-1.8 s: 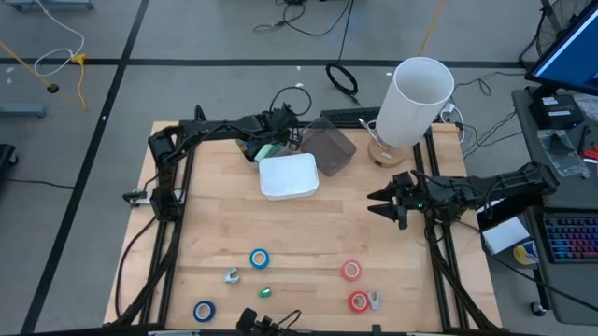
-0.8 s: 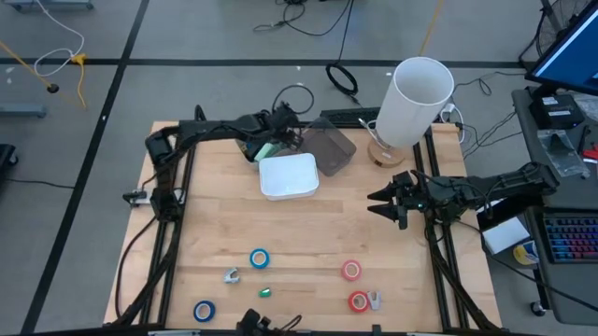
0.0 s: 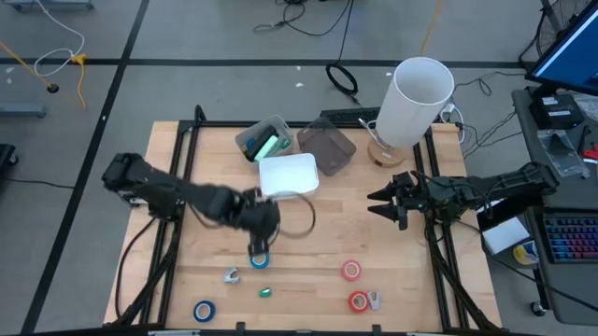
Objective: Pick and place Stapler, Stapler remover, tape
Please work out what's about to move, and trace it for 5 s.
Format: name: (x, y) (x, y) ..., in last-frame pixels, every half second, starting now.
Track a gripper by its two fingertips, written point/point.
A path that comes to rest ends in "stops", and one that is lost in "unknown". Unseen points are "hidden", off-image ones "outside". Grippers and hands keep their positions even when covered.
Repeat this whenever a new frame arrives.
robot's left gripper: (270, 217)/(272, 230) (272, 276)/(274, 289) (263, 285)/(268, 297) (262, 287)/(264, 301) (264, 284)/(266, 297) (266, 284)/(269, 298) (266, 284)/(269, 295) (274, 277)/(275, 281) (284, 186)/(286, 189) (283, 129)/(285, 131) (284, 131)/(286, 133)

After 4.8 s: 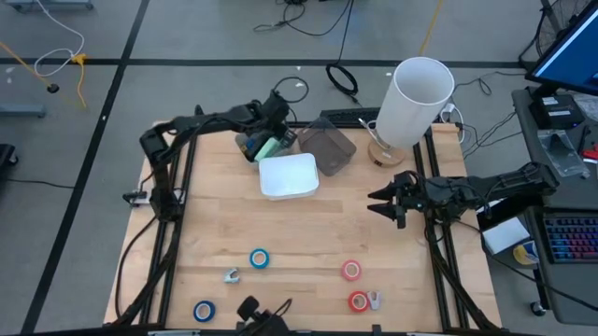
robot's left gripper: (281, 129)/(284, 131) (281, 133)/(285, 135) (281, 132)/(285, 135) (278, 126)/(287, 131) (270, 167)/(275, 176) (224, 235)/(231, 246) (192, 293)/(200, 303) (189, 299)/(198, 308) (191, 303)/(200, 310) (203, 305)/(205, 307) (239, 273)/(240, 274)

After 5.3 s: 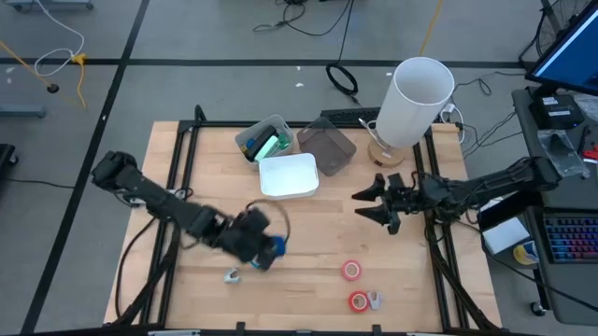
dark blue tape roll: (276, 246) (304, 200) (311, 186) (313, 185) (316, 186) (317, 185) (321, 165) (324, 142) hidden hidden hidden
robot's left gripper: (276, 240)/(277, 242) (309, 188)/(310, 189) (311, 180)/(312, 181) (311, 181)/(312, 182) (316, 181)/(317, 182) (315, 182)/(318, 185) (293, 197)/(301, 205) (268, 208)/(276, 218) (257, 212)/(265, 222) stops
robot's right gripper: (355, 211)/(352, 198) (342, 208)/(338, 197) (330, 191)/(328, 182) (317, 190)/(316, 181) (314, 190)/(314, 183) (314, 190)/(314, 189) (316, 169)/(316, 168) (319, 145)/(321, 143) (322, 146)/(324, 144) (324, 155)/(326, 153) (326, 158)/(329, 155)

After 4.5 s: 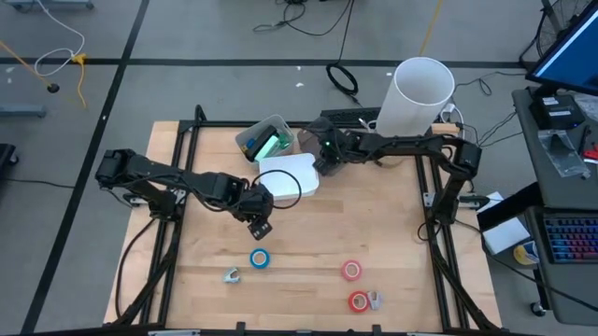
light blue tape roll: (260, 259) (260, 259) (260, 259) (260, 259) (260, 259) (260, 259) (260, 259) hidden hidden hidden (306, 181)
robot's left gripper: (255, 213)/(263, 223) (256, 213)/(263, 223) (255, 216)/(262, 228) (253, 224)/(260, 236) (255, 236)/(260, 249) (255, 245)/(262, 256) (252, 244)/(261, 254) (248, 252)/(255, 261) (268, 239)/(270, 241) (303, 183)/(304, 185) (305, 173)/(307, 175)
robot's right gripper: (324, 155)/(326, 153) (326, 158)/(329, 155) (325, 159)/(330, 154) (324, 161)/(329, 156) (321, 161)/(325, 155) (325, 170)/(328, 163) (326, 178)/(329, 171) (328, 179)/(330, 172) (328, 179)/(330, 172) (316, 196)/(315, 189) (313, 190)/(313, 183)

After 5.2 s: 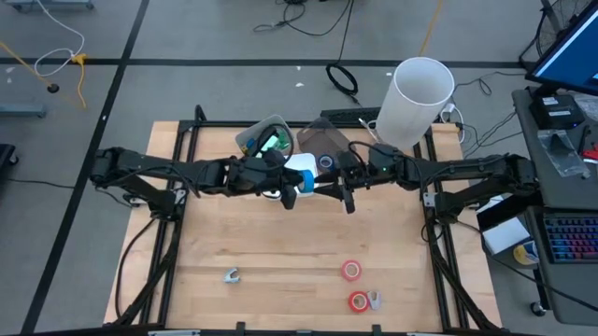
light blue tape roll: (306, 181) (305, 179) (307, 177) (311, 178) (316, 173) (319, 154) (314, 134) (307, 127) hidden hidden hidden
robot's left gripper: (306, 174)/(307, 175) (304, 167)/(306, 169) (308, 172)/(309, 173) (312, 170)/(313, 172) (310, 171)/(313, 176) (272, 175)/(281, 185) (251, 173)/(261, 183) (242, 172)/(252, 183) stops
robot's right gripper: (313, 188)/(312, 180) (312, 191)/(311, 180) (311, 188)/(310, 176) (308, 186)/(307, 177) (309, 186)/(309, 184) (316, 156)/(317, 154) (303, 138)/(305, 136) (308, 138)/(309, 137) (315, 144)/(316, 142) (317, 150)/(319, 149) (315, 150)/(319, 146)

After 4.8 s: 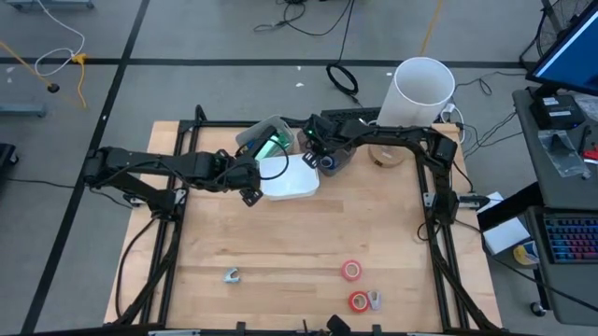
robot's left gripper: (244, 169)/(254, 181) (244, 170)/(254, 181) (244, 170)/(254, 181) (245, 172)/(255, 184) (251, 186)/(260, 197) (258, 194)/(267, 206) (264, 210)/(272, 222) (259, 210)/(266, 222) (245, 205)/(249, 217) (243, 207)/(246, 220) (243, 209)/(246, 222)
robot's right gripper: (316, 150)/(319, 147) (315, 150)/(319, 146) (311, 151)/(317, 145) (336, 186)/(338, 177) (360, 238)/(359, 230) (364, 261)/(362, 252) (358, 263)/(357, 255) (351, 261)/(352, 252) (353, 264)/(356, 256) (355, 269)/(359, 262) (329, 256)/(329, 255)

